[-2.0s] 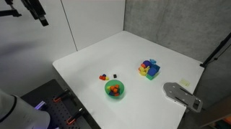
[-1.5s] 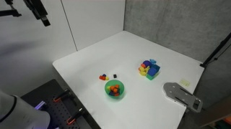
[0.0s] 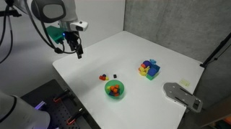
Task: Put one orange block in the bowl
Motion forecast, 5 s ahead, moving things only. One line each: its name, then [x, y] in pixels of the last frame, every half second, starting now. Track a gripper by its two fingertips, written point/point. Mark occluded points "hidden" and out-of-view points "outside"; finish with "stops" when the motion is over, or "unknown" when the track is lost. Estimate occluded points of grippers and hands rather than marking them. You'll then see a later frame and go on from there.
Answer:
gripper: [80, 59]/[73, 52] [85, 66]/[79, 60] [90, 73]/[84, 67] [96, 76]/[91, 70] [98, 78]/[95, 72] [98, 79]/[95, 72] [100, 81]/[98, 74] [99, 81]/[97, 75] [99, 81]/[97, 74] [99, 81]/[97, 74] [101, 81]/[98, 74]

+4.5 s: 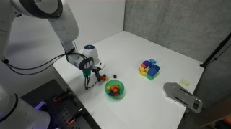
gripper: [99, 81]/[97, 74] [101, 81]/[98, 74] [102, 80]/[99, 74] [103, 79]/[99, 73] [103, 78]/[97, 73] [103, 78]/[97, 74] [103, 78]/[96, 74] [103, 78]/[95, 75] [103, 79]/[95, 75] [101, 79]/[96, 77] [101, 79]/[98, 78]

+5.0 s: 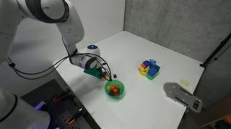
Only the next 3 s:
orange block: [100, 77] [101, 73] [109, 75] [114, 87] [111, 93] stops
gripper: [101, 79]/[98, 78] [103, 75]/[101, 74] [110, 76]/[108, 75] [117, 83]/[113, 80] [116, 82]/[109, 76] [109, 74]/[102, 68] [95, 58]/[89, 50]

